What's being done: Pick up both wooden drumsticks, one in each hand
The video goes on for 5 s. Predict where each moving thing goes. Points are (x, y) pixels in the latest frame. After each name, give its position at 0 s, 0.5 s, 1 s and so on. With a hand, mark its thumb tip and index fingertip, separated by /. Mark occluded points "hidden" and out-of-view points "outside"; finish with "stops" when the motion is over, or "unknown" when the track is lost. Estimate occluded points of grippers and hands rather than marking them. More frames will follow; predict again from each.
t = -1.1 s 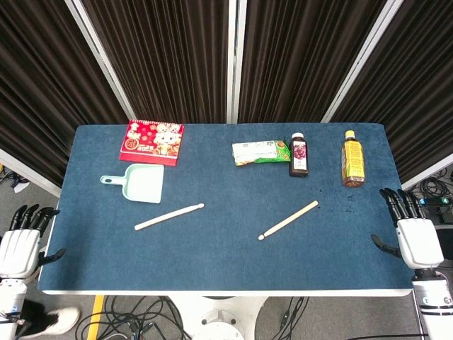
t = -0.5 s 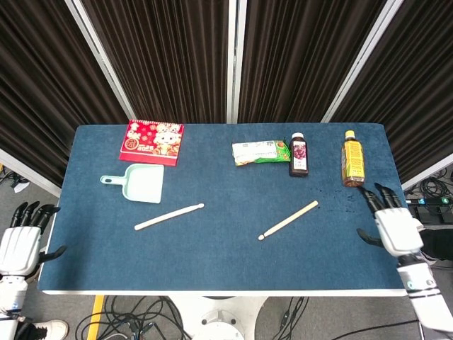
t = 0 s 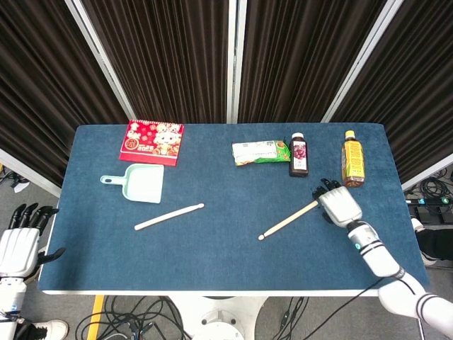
wooden drumstick: (289, 220) (289, 220) (289, 220) (288, 217) (294, 202) (328, 178) (329, 183) (330, 185) (331, 187) (328, 194) (291, 212)
wooden drumstick: (169, 216) (169, 216) (169, 216) (169, 216) (169, 216) (169, 216) (169, 216) (169, 216) (170, 215) (174, 211) (199, 210)
left robot hand: (65, 249)/(59, 210) (65, 250)/(59, 211) (64, 251)/(58, 212) (69, 248)/(65, 211) (98, 232)/(101, 201) (144, 226)/(147, 208) (145, 229)/(151, 213) (145, 229)/(151, 215) (147, 230)/(153, 217) (150, 231)/(156, 218) (171, 230)/(178, 219)
right robot hand: (323, 215)/(314, 194) (309, 214)/(299, 198) (306, 214)/(297, 201) (308, 212)/(300, 200) (316, 200)/(311, 191) (352, 181)/(349, 171) (352, 186)/(350, 177) (352, 188)/(349, 179) (352, 191)/(349, 181) (349, 200)/(346, 191) (309, 219)/(305, 209)

